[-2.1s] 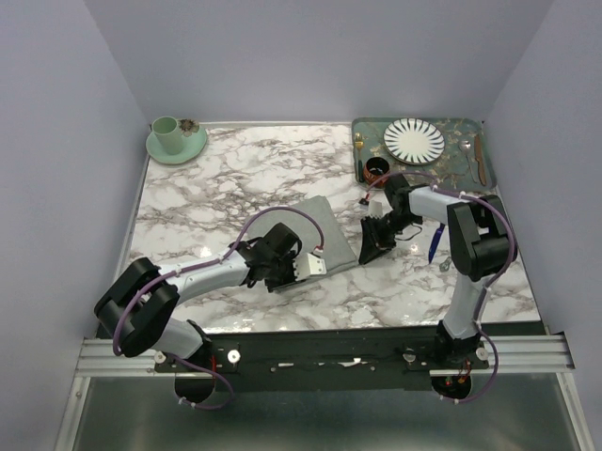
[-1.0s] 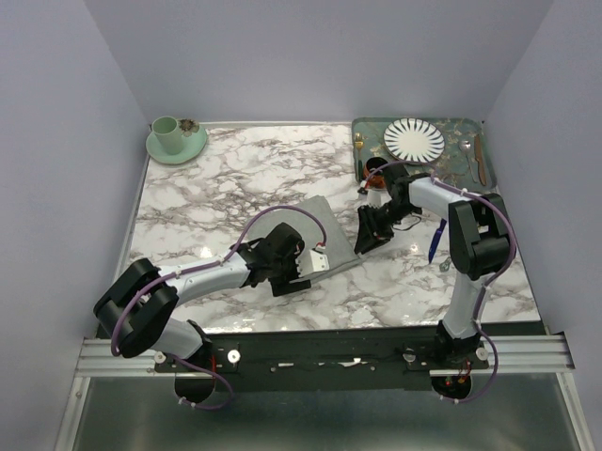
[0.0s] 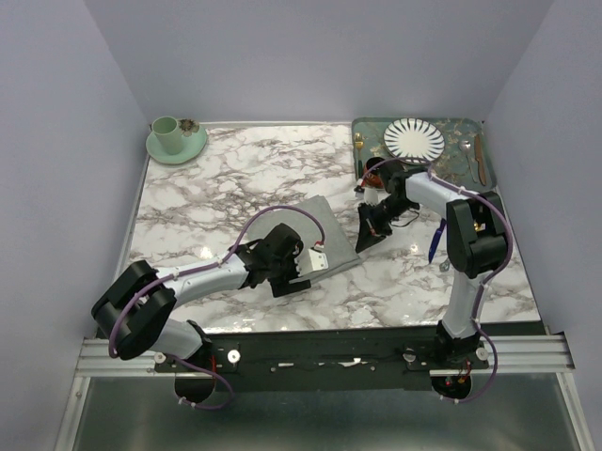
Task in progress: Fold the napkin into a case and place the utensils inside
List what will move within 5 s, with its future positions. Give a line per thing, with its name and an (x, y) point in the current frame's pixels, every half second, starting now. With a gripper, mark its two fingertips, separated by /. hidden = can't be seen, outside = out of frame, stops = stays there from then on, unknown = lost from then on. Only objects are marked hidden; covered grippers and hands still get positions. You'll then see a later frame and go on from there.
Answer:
robot's left gripper: (284, 260)/(290, 288) (283, 260)/(290, 288) (283, 260)/(290, 288) (283, 260)/(290, 288) (283, 260)/(290, 288) (283, 260)/(291, 288) (284, 260)/(292, 288) (275, 254)/(286, 281) (263, 234)/(268, 238) (268, 266)/(269, 268) (256, 235)/(270, 247)
robot's right gripper: (357, 251)/(357, 251) (356, 251)/(359, 251) (355, 253)/(356, 254) (353, 251)/(358, 252) (352, 252)/(357, 253) (355, 256)/(355, 256) (358, 258)/(358, 258) (361, 263)/(361, 263) (362, 229)/(365, 228) (357, 234)/(369, 230) (348, 244)/(356, 244)

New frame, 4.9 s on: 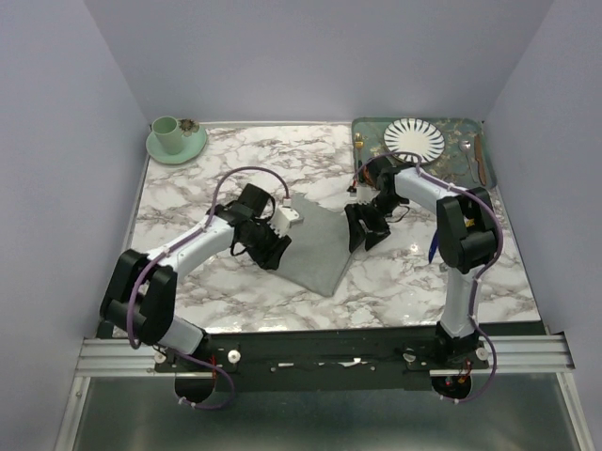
grey cloth napkin: (312, 244) (295, 240) stops
robot's left gripper: (269, 256)/(278, 267) (245, 228)/(259, 235) (246, 222)/(259, 224) (245, 222)/(258, 223) (246, 221)/(259, 222) (246, 208)/(259, 209) (250, 205)/(263, 206) (258, 205)/(262, 205) (263, 205)/(263, 205) stops
robot's right gripper: (351, 250)/(365, 249) (337, 232)/(341, 231) (342, 212)/(349, 211) (332, 213)/(337, 214) (332, 215)/(337, 216) (333, 209)/(338, 209) (334, 212)/(338, 212) (335, 212)/(335, 212) (336, 212)/(336, 212) (340, 210)/(340, 210) (342, 211)/(342, 211)

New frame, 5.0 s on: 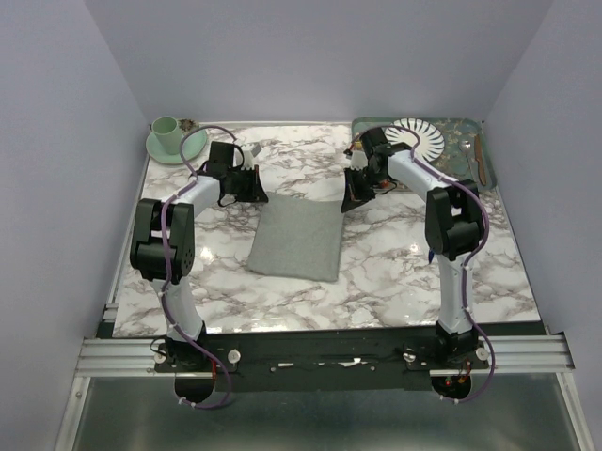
robot's left gripper: (268, 199)/(268, 199) (270, 204)/(270, 204) (268, 197)/(268, 197) (259, 199)/(268, 199) (234, 185)/(257, 186) (227, 162)/(253, 172) (283, 259)/(297, 252) (289, 266)/(302, 255) (277, 267)/(286, 253) (278, 252)/(287, 244) (278, 262)/(287, 249)
robot's right gripper: (343, 211)/(343, 211) (346, 213)/(346, 213) (343, 209)/(343, 209) (341, 210)/(341, 210) (333, 198)/(344, 199) (337, 152)/(355, 145) (311, 252)/(323, 262) (307, 260)/(320, 271) (314, 263)/(323, 273) (313, 246)/(322, 254) (308, 261)/(319, 270)

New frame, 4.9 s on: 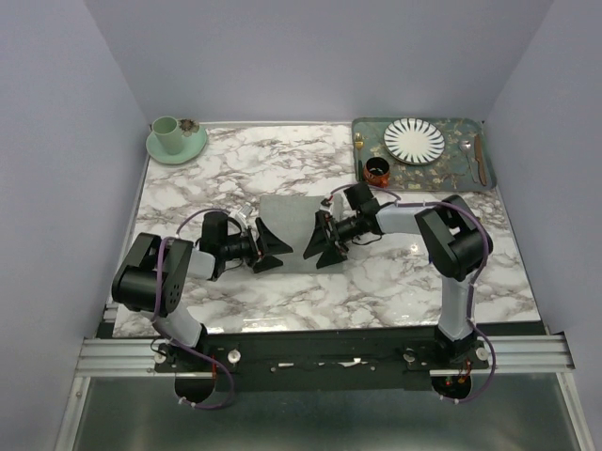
grey cloth napkin: (300, 235) (300, 239) (300, 239) (300, 244) (300, 250) (300, 251) (300, 251) (300, 251) (299, 252) (298, 256) (298, 263)
robot's left gripper: (282, 261)/(291, 248) (275, 256)/(286, 245) (281, 220)/(292, 208) (275, 237)/(288, 227) (241, 200)/(264, 203) (236, 209)/(260, 211) (235, 210)/(259, 211) (232, 211)/(257, 211) (223, 209)/(249, 208) (213, 209)/(239, 206) (213, 208)/(238, 208)
robot's right gripper: (305, 256)/(317, 265) (311, 256)/(321, 264) (314, 210)/(323, 221) (315, 224)/(323, 235) (327, 200)/(342, 202) (337, 219)/(351, 221) (335, 214)/(343, 217) (338, 215)/(338, 215) (330, 216)/(330, 216) (322, 234)/(322, 234) (336, 255)/(336, 255)

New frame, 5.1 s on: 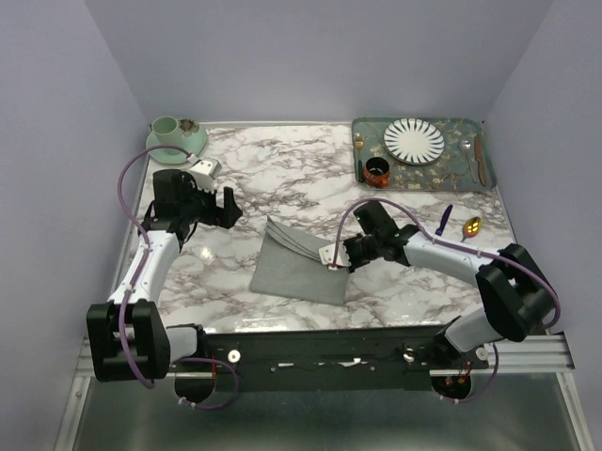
robot's left gripper: (217, 203)/(241, 212) (263, 219)/(264, 235) (271, 225)/(270, 237) (270, 225)/(270, 232) (268, 229)/(268, 229) (268, 250)/(268, 250) (266, 254)/(266, 254) (260, 232)/(262, 241) (283, 227)/(288, 228) (278, 221)/(284, 222) (290, 225)/(294, 223)
robot's right gripper: (338, 258)/(338, 258) (338, 258)/(338, 258) (338, 258)/(338, 258) (338, 258)/(338, 258) (339, 256)/(339, 256) (344, 270)/(344, 270) (338, 262)/(338, 262) (341, 258)/(341, 258) stops

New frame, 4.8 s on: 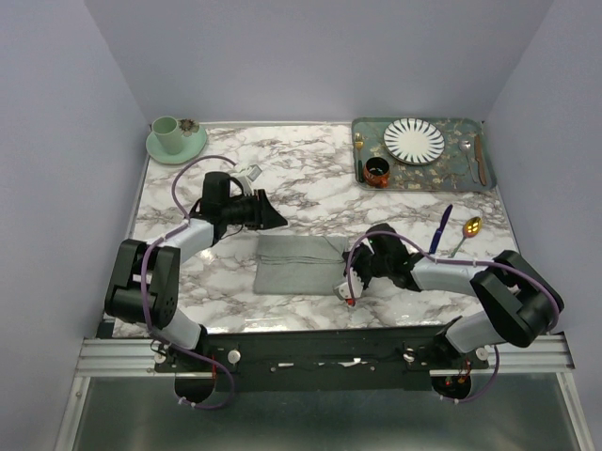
robot's left gripper: (282, 221)/(287, 221) (291, 227)/(295, 226) (291, 227)/(295, 226) (290, 247)/(293, 245) (290, 249)/(293, 247) (291, 249)/(293, 247) (290, 249)/(292, 247) (290, 251)/(292, 249) (290, 251)/(291, 250) (288, 250)/(290, 248) (291, 221)/(295, 218)
robot's right gripper: (343, 255)/(343, 255) (342, 257)/(342, 257) (341, 261)/(341, 261) (342, 260)/(342, 260) (354, 253)/(348, 241) (338, 215)/(341, 199) (331, 232)/(337, 231) (335, 246)/(339, 246) (330, 232)/(335, 232) (334, 256)/(337, 257) (334, 240)/(337, 239)

